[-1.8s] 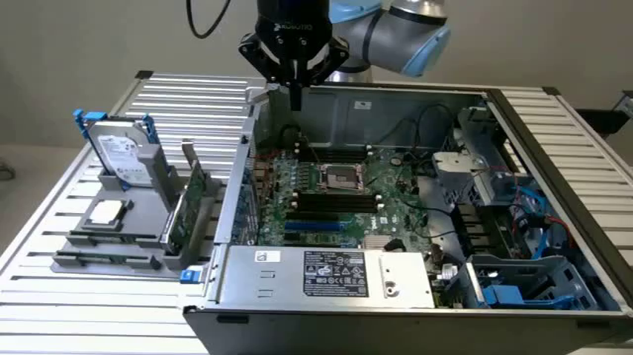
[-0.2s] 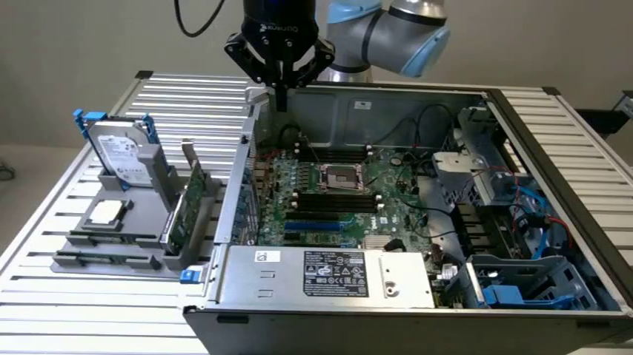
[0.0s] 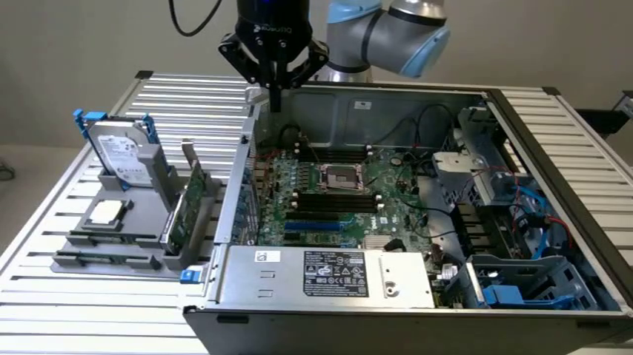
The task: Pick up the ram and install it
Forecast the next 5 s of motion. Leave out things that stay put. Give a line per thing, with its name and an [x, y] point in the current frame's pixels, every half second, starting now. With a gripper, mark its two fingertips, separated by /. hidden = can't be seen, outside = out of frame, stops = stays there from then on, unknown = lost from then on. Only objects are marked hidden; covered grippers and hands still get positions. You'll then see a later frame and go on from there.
gripper: [276, 107]/[276, 107] [260, 109]/[260, 109] [243, 112]/[243, 112] [227, 114]/[226, 114] [209, 116]/[209, 116] [191, 119]/[190, 119] [171, 124]/[171, 124] [152, 129]/[152, 129] [132, 134]/[132, 134] [117, 139]/[116, 139] [108, 144]/[108, 144]

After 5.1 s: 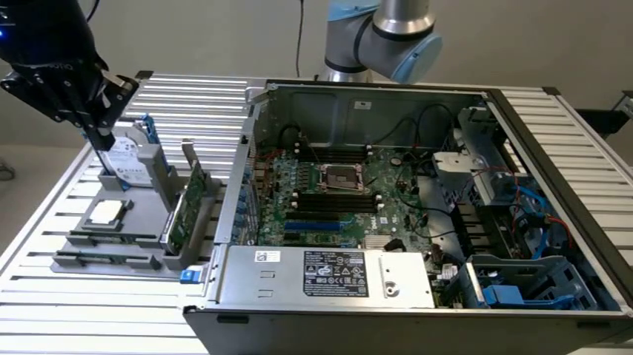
gripper: [106, 145]/[106, 145] [93, 148]/[92, 148] [80, 151]/[80, 151] [73, 154]/[72, 154] [65, 157]/[64, 157] [59, 158]/[59, 158] stops

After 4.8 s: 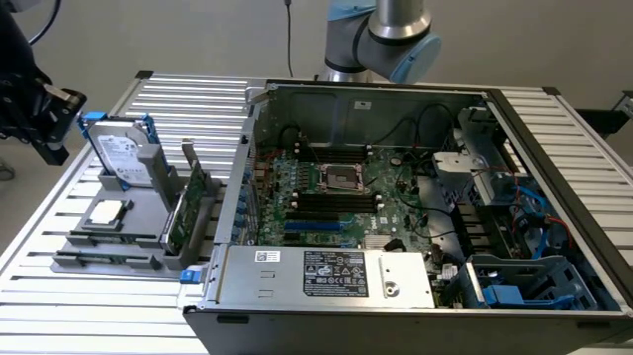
gripper: [59, 160]/[59, 160] [59, 161]/[59, 161] [59, 163]/[58, 163] [59, 164]/[58, 164] [59, 166]/[59, 166] [59, 168]/[59, 168] [60, 169]/[59, 170] [60, 171]/[60, 171] [61, 173]/[60, 173] stops

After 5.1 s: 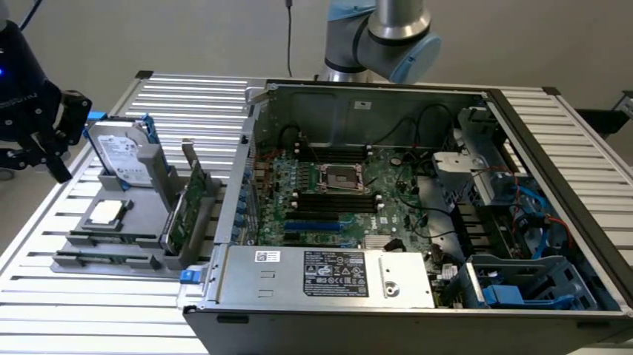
gripper: [62, 178]/[62, 178] [63, 180]/[63, 180] [65, 182]/[64, 183] [66, 184]/[66, 185] [69, 187]/[69, 187] [73, 189]/[73, 189] [76, 191]/[76, 192] [77, 192]/[76, 193] [81, 190]/[74, 200] [85, 195]/[76, 208] [87, 201]/[78, 213]

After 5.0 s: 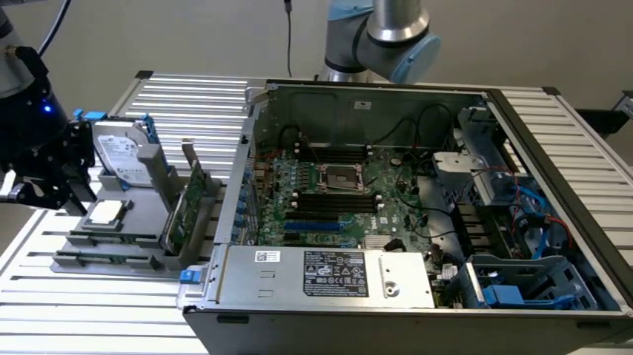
gripper: [87, 201]/[78, 213] [90, 206]/[82, 218] [93, 210]/[85, 223] [95, 215]/[87, 228] [97, 221]/[89, 234] [98, 227]/[91, 240] [100, 234]/[93, 247] [101, 240]/[94, 253] [104, 243]/[97, 256] [107, 246]/[100, 259] [109, 250]/[103, 262]

